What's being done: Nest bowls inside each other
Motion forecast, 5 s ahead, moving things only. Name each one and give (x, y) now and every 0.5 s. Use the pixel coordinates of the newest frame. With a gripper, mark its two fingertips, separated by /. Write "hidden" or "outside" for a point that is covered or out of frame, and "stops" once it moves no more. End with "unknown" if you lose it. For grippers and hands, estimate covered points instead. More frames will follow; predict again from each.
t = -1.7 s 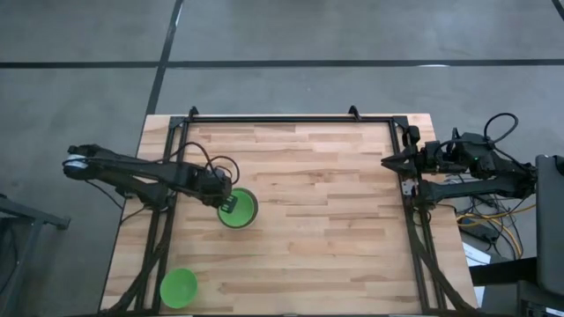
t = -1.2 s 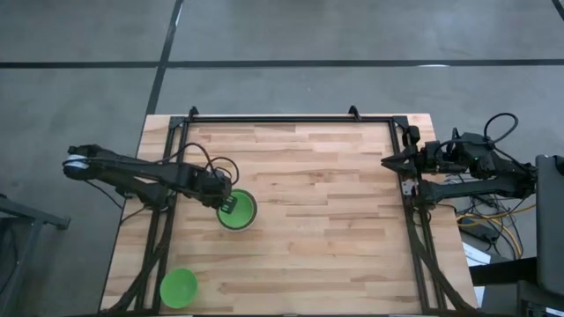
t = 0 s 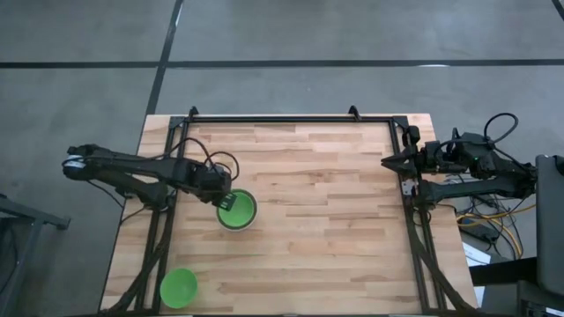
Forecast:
left gripper: (223, 200)/(216, 196) (217, 208)/(210, 204) (212, 216)/(205, 211) (206, 224)/(199, 218) (194, 245)/(186, 239) (185, 258)/(178, 254) (185, 259)/(177, 256) (178, 267)/(169, 264) (174, 273)/(164, 270) (176, 275)/(167, 271) (177, 276)/(168, 271)

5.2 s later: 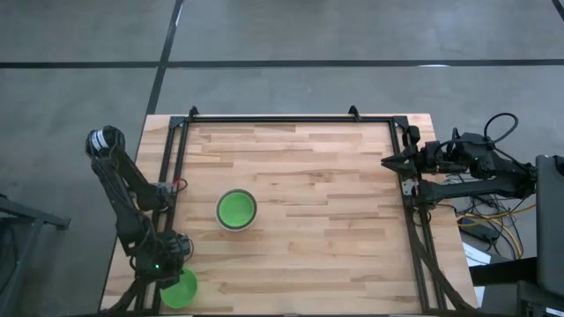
green bowl: (179, 288) (179, 288) (179, 288) (182, 285) (181, 285) (188, 278) (197, 269) (208, 256) (220, 239) (230, 221) (233, 209)
left gripper: (178, 276)/(168, 271) (178, 277)/(169, 271) (177, 277)/(170, 272) (175, 274)/(172, 271) (174, 273)/(171, 270) (180, 267)/(177, 264) (188, 259)/(185, 256) (197, 247)/(195, 244) (207, 230)/(205, 227) (216, 214)/(213, 212) (219, 203)/(216, 201)

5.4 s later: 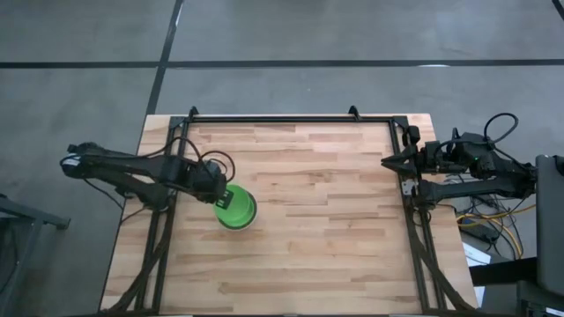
left gripper: (218, 198)/(214, 196) (219, 200)/(216, 198) (220, 202)/(217, 200) (221, 203)/(218, 201) (223, 204)/(216, 201) (224, 203)/(216, 199) (226, 199)/(218, 196) (228, 195)/(221, 192) (244, 188)/(240, 185) (255, 180)/(254, 178) (251, 177)/(251, 175)

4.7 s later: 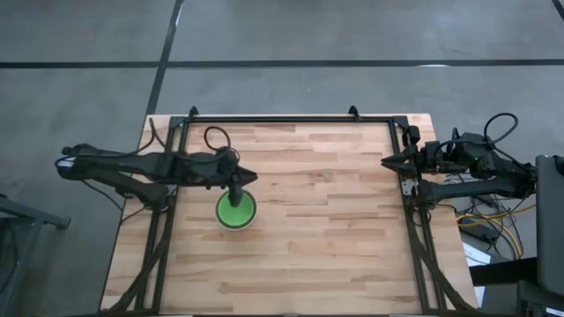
left gripper: (258, 178)/(257, 175) (247, 177)/(246, 174) (236, 176)/(235, 174) (225, 177)/(224, 174) (213, 178)/(213, 175) (211, 181)/(211, 178) (215, 185)/(215, 182) (218, 187)/(218, 185) (221, 189)/(221, 187) stops

